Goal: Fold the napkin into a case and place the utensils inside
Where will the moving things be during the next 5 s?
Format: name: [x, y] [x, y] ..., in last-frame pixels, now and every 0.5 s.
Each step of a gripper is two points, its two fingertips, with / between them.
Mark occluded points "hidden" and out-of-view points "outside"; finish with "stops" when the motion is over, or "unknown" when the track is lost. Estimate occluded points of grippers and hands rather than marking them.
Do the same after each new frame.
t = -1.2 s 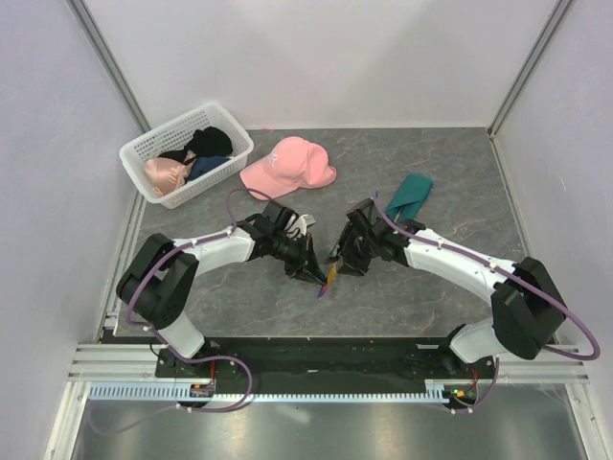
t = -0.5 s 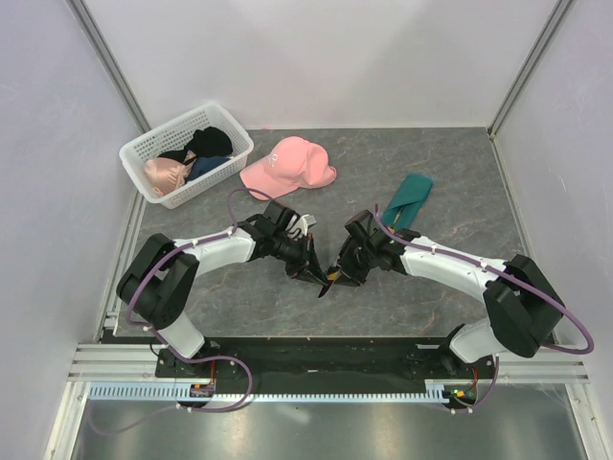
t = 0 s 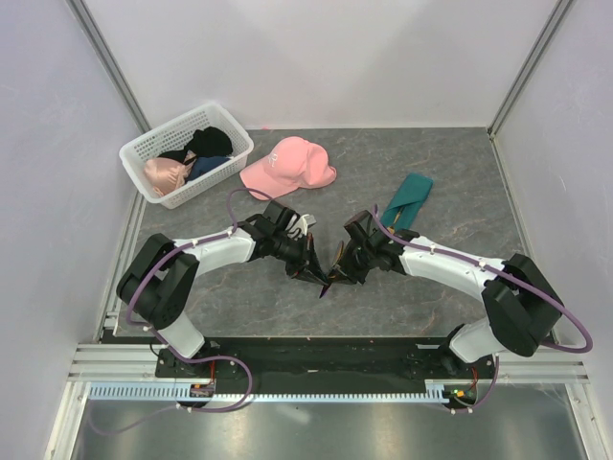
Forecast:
iridescent knife: [332, 270] [377, 255] [411, 242] [418, 237] [416, 238] [413, 232] [410, 226] [407, 219] [405, 215] stops
robot's left gripper: [327, 282]/[327, 282] [336, 261]/[340, 259] [385, 233]/[385, 233] [398, 227]/[398, 227] [392, 227]/[392, 227] [388, 232]/[388, 232] [388, 232]/[388, 232] [390, 226]/[390, 226] [384, 228]/[384, 228] stops
robot's right gripper: [328, 277]/[331, 280] [362, 271]/[365, 273] [414, 248]/[418, 250] [415, 244]/[419, 245] [415, 246]/[419, 248] [410, 242]/[414, 243] [406, 234]/[409, 236] [402, 228]/[405, 229] [401, 223]/[405, 224] [403, 216]/[406, 218] [405, 216]/[409, 218]

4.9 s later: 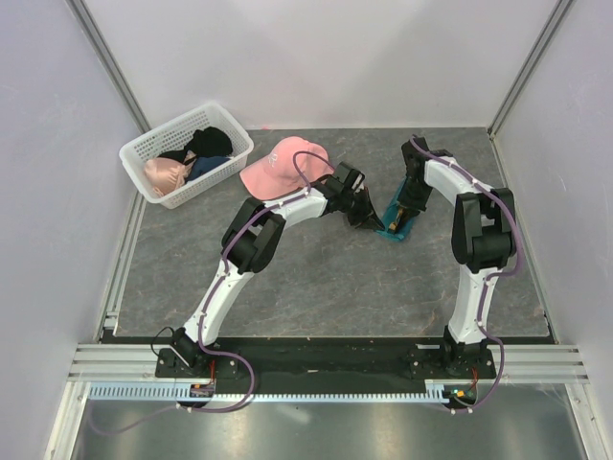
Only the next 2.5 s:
robot's left gripper: [383, 229]/[383, 229] [383, 229]/[383, 229] [377, 221]/[383, 218] [353, 234]/[359, 232] [316, 270]/[320, 272] [295, 276]/[299, 283]
robot's right gripper: [405, 216]/[408, 218] [402, 213]/[412, 216] [404, 205]/[420, 211] [384, 217]/[404, 224] [325, 245]/[348, 254] [342, 267]/[360, 273]

